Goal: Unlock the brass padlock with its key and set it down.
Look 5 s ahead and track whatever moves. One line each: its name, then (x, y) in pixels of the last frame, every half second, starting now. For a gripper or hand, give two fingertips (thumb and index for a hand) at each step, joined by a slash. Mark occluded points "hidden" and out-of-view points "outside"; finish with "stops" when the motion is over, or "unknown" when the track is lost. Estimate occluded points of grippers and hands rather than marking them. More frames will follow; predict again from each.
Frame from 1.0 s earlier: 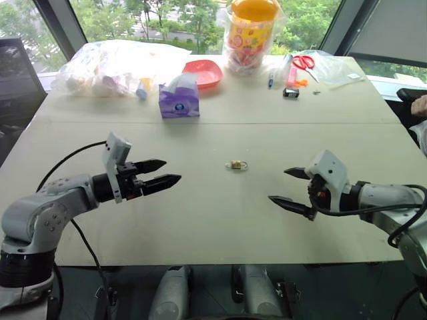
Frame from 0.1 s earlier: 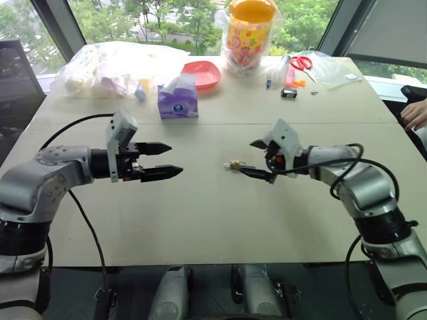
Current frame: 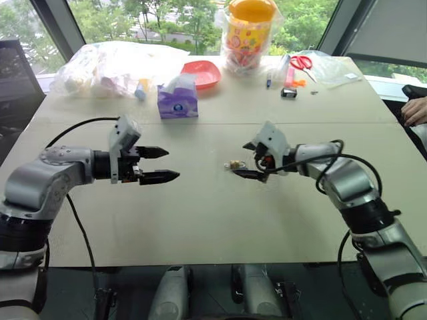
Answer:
brass padlock: (237, 165) (237, 165) (232, 164) (221, 135) (221, 135) (221, 137) (220, 143) (219, 143) (219, 132) stops
small silver key: (227, 166) (227, 165) (223, 164) (209, 134) (209, 133) (209, 135) (208, 141) (208, 141) (207, 130) stops
left gripper: (169, 153)/(180, 174) (171, 159)/(184, 181) (173, 158)/(186, 179) (195, 131)/(205, 143) (205, 131)/(210, 137) (210, 133)/(213, 137) (211, 140)/(212, 142) (211, 140)/(213, 144) (213, 132)/(219, 141) (214, 129)/(220, 138) (217, 128)/(221, 135)
right gripper: (242, 147)/(231, 171) (234, 155)/(227, 177) (230, 161)/(228, 168) (218, 130)/(216, 140) (218, 129)/(216, 140) (218, 131)/(216, 142) (216, 138)/(214, 149) (216, 138)/(214, 149) (216, 126)/(214, 137) stops
human hand: (413, 125)/(405, 125) (396, 103)/(390, 98) (388, 107)/(384, 101) stops

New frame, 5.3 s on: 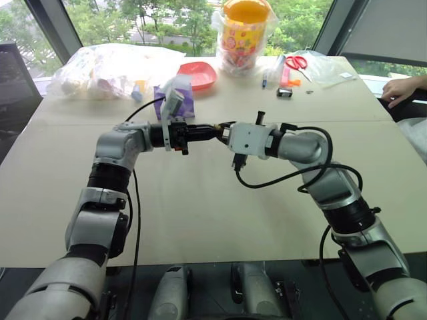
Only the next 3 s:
brass padlock: (221, 131) (220, 134) (220, 138) (219, 140) (230, 153) (236, 164) (235, 168)
small silver key: (209, 129) (209, 132) (208, 135) (208, 137) (219, 150) (226, 164) (225, 171)
left gripper: (218, 128)/(221, 133) (217, 131)/(220, 136) (216, 135)/(219, 140) (215, 136)/(218, 141) (226, 148)/(229, 152) (229, 156)/(234, 160) (216, 151)/(223, 155)
right gripper: (218, 125)/(216, 137) (229, 117)/(218, 138) (244, 109)/(224, 135) (259, 121)/(240, 148) (271, 146)/(255, 174) (270, 154)/(255, 183) (270, 157)/(254, 185)
human hand: (388, 107)/(382, 99) (388, 107)/(382, 99) (388, 107)/(382, 99) (391, 108)/(385, 100) stops

